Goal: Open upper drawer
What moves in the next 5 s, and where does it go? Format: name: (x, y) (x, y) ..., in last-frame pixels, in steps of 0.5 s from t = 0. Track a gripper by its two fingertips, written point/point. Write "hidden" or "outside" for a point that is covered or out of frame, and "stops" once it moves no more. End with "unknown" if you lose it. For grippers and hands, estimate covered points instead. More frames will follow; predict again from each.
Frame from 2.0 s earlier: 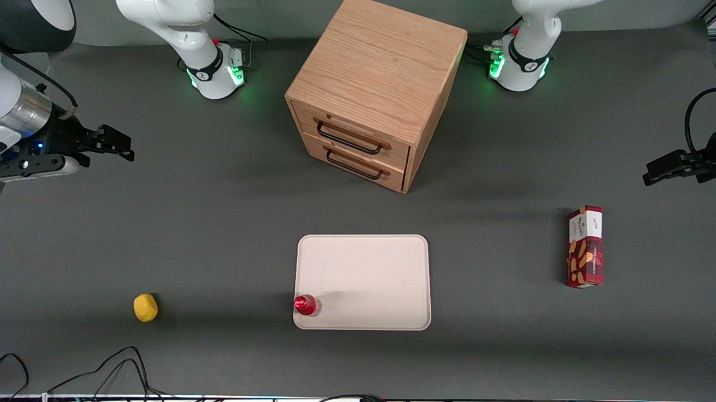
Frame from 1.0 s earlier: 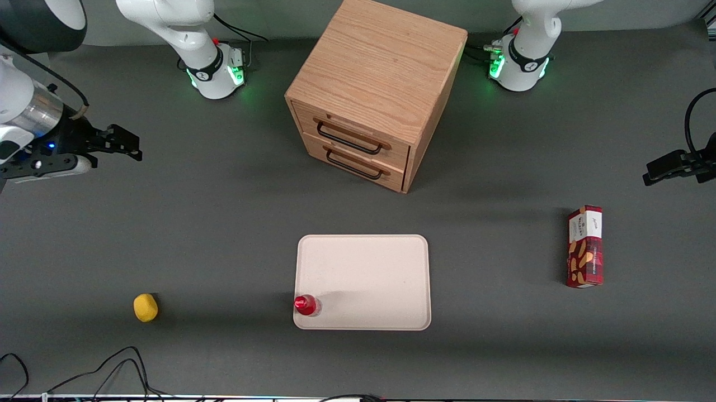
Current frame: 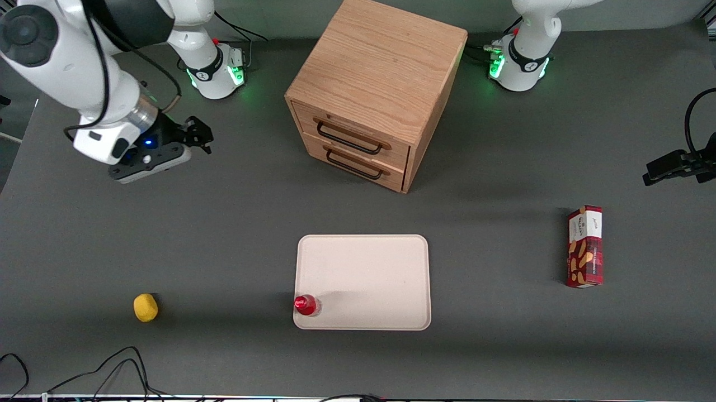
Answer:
gripper: (170, 165)/(209, 150) (220, 160)/(255, 139) (280, 157)/(310, 131) (318, 161)/(343, 133) (321, 167)/(345, 138) (322, 165)/(344, 137) (323, 165)/(345, 137) (324, 166)/(346, 138) (325, 170)/(347, 142) stops

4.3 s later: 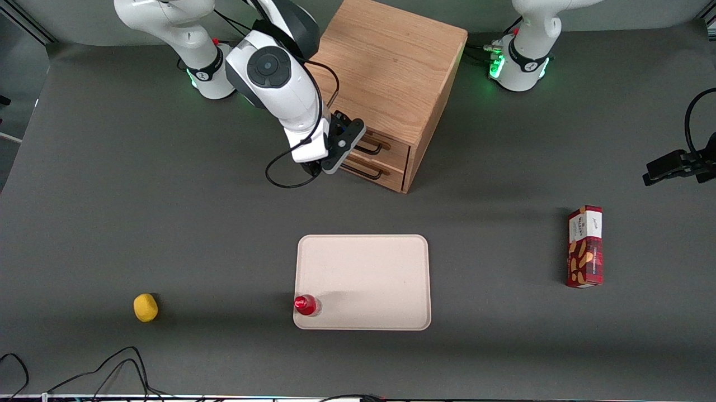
wooden upper drawer with black handle: (371, 92) (371, 92) (371, 92) (371, 92) (371, 92) (369, 96) (364, 107) (358, 120) (352, 132) (348, 141) (343, 151)
gripper: (326, 170)/(347, 142) (327, 171)/(348, 143) (330, 174)/(350, 147) (331, 175)/(351, 147) (331, 175)/(351, 148) (329, 178)/(349, 151) (319, 193)/(340, 165) (314, 203)/(335, 175) (303, 215)/(326, 187) (300, 226)/(323, 198) (295, 238)/(319, 210)

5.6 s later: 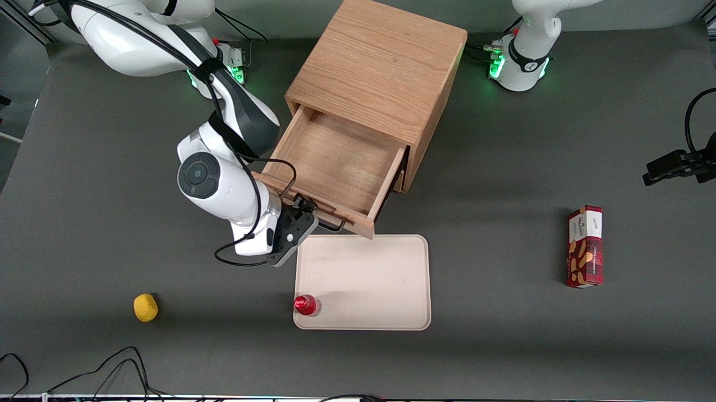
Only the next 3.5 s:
wooden upper drawer with black handle: (338, 162) (333, 170) (331, 174) stops
gripper: (289, 247)/(314, 220) (279, 254)/(305, 226) (275, 258)/(301, 230) (266, 257)/(292, 228) (222, 238)/(253, 208) (169, 172)/(211, 152) (104, 160)/(148, 151) (86, 156)/(128, 150)

